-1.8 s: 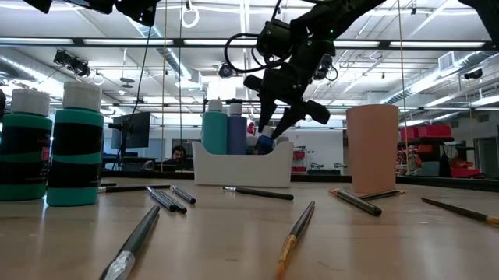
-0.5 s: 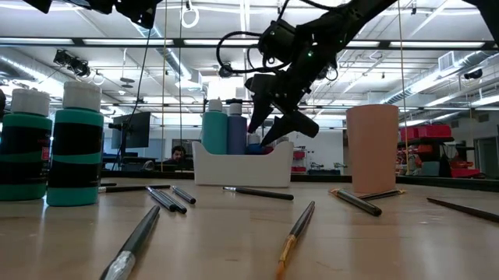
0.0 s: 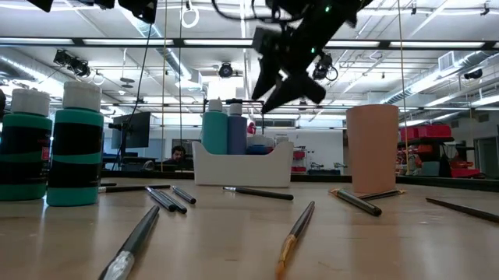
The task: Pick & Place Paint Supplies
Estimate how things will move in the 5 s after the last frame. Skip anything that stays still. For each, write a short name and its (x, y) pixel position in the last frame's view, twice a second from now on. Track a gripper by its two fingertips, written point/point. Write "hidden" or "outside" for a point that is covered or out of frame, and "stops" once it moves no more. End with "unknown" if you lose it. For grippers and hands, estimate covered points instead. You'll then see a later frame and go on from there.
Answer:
small blue paint bottle: hidden hidden hidden hidden hidden hidden hidden (125, 140) (178, 135) (230, 131) (229, 139)
robot's left gripper: outside outside (170, 44)/(162, 34) (179, 60)/(169, 50) (149, 85)/(129, 71) (115, 123)/(101, 115) (101, 129)/(88, 124) (139, 97)/(131, 93) (209, 62)/(207, 58) (239, 106)/(242, 106) (228, 117)/(231, 117)
robot's right gripper: (262, 110)/(254, 98) (290, 59)/(283, 66) (255, 52)/(255, 60) (249, 37)/(251, 51) (247, 45)/(249, 60) (246, 53)/(248, 67) (246, 54)/(248, 67) (240, 53)/(243, 68) (240, 59)/(244, 72) (272, 92)/(278, 97) (271, 91)/(277, 96)

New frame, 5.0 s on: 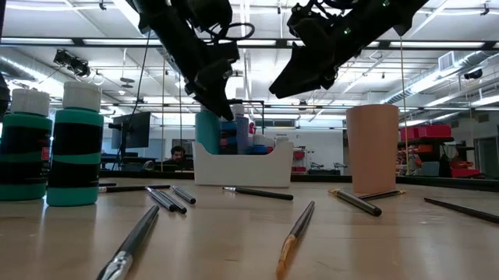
small blue paint bottle: (228, 140) (224, 148) (224, 148) (225, 150) (226, 154) (226, 158) (231, 158) stops
small teal paint bottle: (76, 145) (76, 145) (76, 145) (76, 145) (76, 145) (76, 145) (76, 145) (76, 145) (78, 145) (83, 145) (95, 142)
robot's left gripper: (226, 118)/(230, 118) (221, 126)/(225, 127) (223, 126)/(227, 127) (223, 127)/(226, 127) (222, 127)/(225, 128) (223, 123)/(226, 124) (216, 77)/(213, 68) (153, 41)/(122, 19) (118, 95)/(77, 76) (115, 114)/(72, 100) (116, 116)/(95, 112)
robot's right gripper: (271, 91)/(277, 96) (270, 89)/(276, 95) (255, 103)/(262, 107) (241, 133)/(243, 134) (239, 138)/(239, 138) (240, 141)/(240, 141) (241, 143)/(241, 143) (241, 143)/(241, 143) (240, 141)/(240, 141) (240, 141)/(240, 142) (237, 135)/(238, 135)

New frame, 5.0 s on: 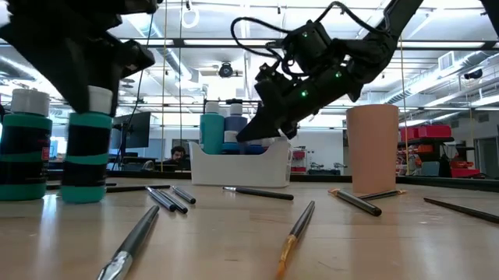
small blue paint bottle: (231, 158) (231, 158) (228, 158) (224, 158) (221, 158) (222, 158) (222, 158) (220, 158) (211, 157) stops
small teal paint bottle: (87, 145) (208, 101) (233, 107) (235, 127) (239, 145) (243, 151) (243, 153) (241, 153) (231, 150) (233, 156) (233, 158)
robot's left gripper: (111, 116)/(90, 112) (217, 67)/(211, 63) (255, 103)/(255, 103) (242, 120)/(243, 121) (238, 124)/(240, 124) (243, 135)/(244, 135) (241, 136)/(241, 137) (243, 135)/(243, 135) (232, 134)/(232, 134) (237, 140)/(237, 140) (236, 122)/(233, 121)
robot's right gripper: (237, 137)/(238, 138) (266, 93)/(266, 93) (283, 99)/(283, 99) (283, 99)/(283, 100) (283, 99)/(283, 99) (281, 97)/(281, 98) (278, 94)/(279, 94) (276, 123)/(276, 124) (275, 126)/(276, 126) (273, 123)/(273, 123) (270, 121)/(271, 121)

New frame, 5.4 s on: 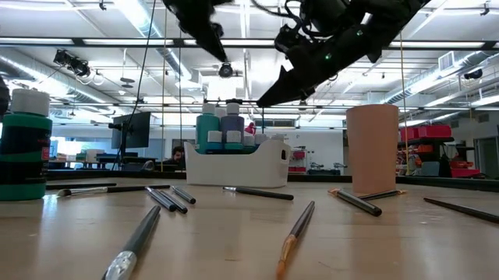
small green paint bottle: (25, 145) (25, 145) (25, 145) (25, 145) (25, 145) (25, 145) (25, 145) (25, 145) (25, 145) (33, 146) (43, 147)
robot's left gripper: (224, 59)/(219, 53) (193, 54)/(182, 45) (168, 53)/(150, 37) outside (55, 35)/outside (43, 71)/(3, 62) (104, 16)/(77, 3) outside (111, 48)/(67, 25) (70, 96)/(10, 75) (77, 123)/(41, 118)
robot's right gripper: (258, 104)/(258, 104) (249, 87)/(250, 91) (246, 77)/(245, 81) (240, 62)/(240, 67) (239, 35)/(236, 46) (239, 26)/(235, 36) (238, 17)/(233, 27) stops

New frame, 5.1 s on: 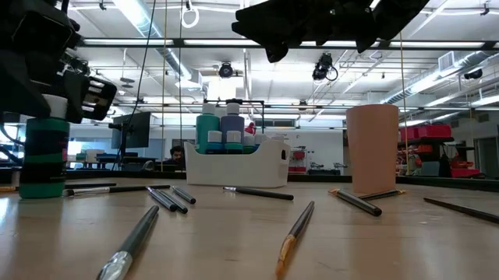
small green paint bottle: (45, 147) (129, 84) (193, 52) (218, 59) (223, 61) (227, 72) (237, 88) (255, 112) (267, 136) (267, 154) (267, 158)
robot's left gripper: (80, 120)/(53, 117) (155, 40)/(142, 32) (207, 34)/(202, 28) (229, 31)/(228, 26) (236, 43)/(236, 39) (238, 34)/(239, 29) (233, 21)/(237, 16) (214, 13)/(218, 5) (213, 15)/(217, 8) (212, 26)/(215, 20) (211, 28)/(214, 23)
robot's right gripper: (238, 16)/(233, 27) (236, 20)/(232, 30) (217, 40)/(218, 52) (213, 46)/(216, 57) (214, 50)/(216, 57) (215, 55)/(218, 62) (224, 78)/(230, 83) (255, 107)/(264, 109) (256, 130)/(265, 133) (257, 134)/(267, 135) (258, 125)/(268, 126)

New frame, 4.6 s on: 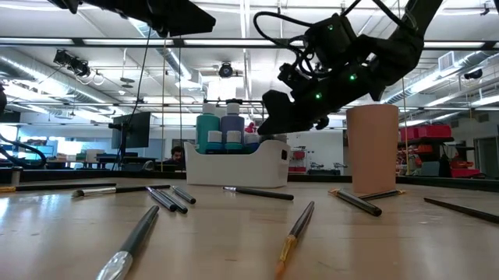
thin black paintbrush: (377, 195) (377, 195) (377, 195) (377, 195) (377, 195) (377, 195) (377, 192) (376, 185) (375, 178) (348, 126) (314, 63)
thick black paintbrush: (356, 202) (356, 202) (356, 202) (356, 202) (356, 202) (356, 202) (347, 202) (325, 201) (303, 199) (299, 199) (299, 199)
paintbrush with gold ferrule: (295, 237) (295, 237) (295, 237) (295, 237) (295, 237) (295, 237) (302, 237) (319, 235) (337, 233) stops
robot's left gripper: (212, 27)/(215, 21) (211, 29)/(214, 24) (209, 39)/(212, 33) (205, 51)/(207, 45) (203, 54)/(206, 48) stops
robot's right gripper: (258, 132)/(269, 132) (257, 122)/(268, 123) (248, 63)/(249, 76) (248, 52)/(247, 65) (354, 98)/(332, 106) (407, 159)/(379, 161) (390, 188)/(365, 183) (381, 208)/(372, 206) (363, 184)/(362, 184) (315, 118)/(314, 118) (291, 49)/(291, 49)

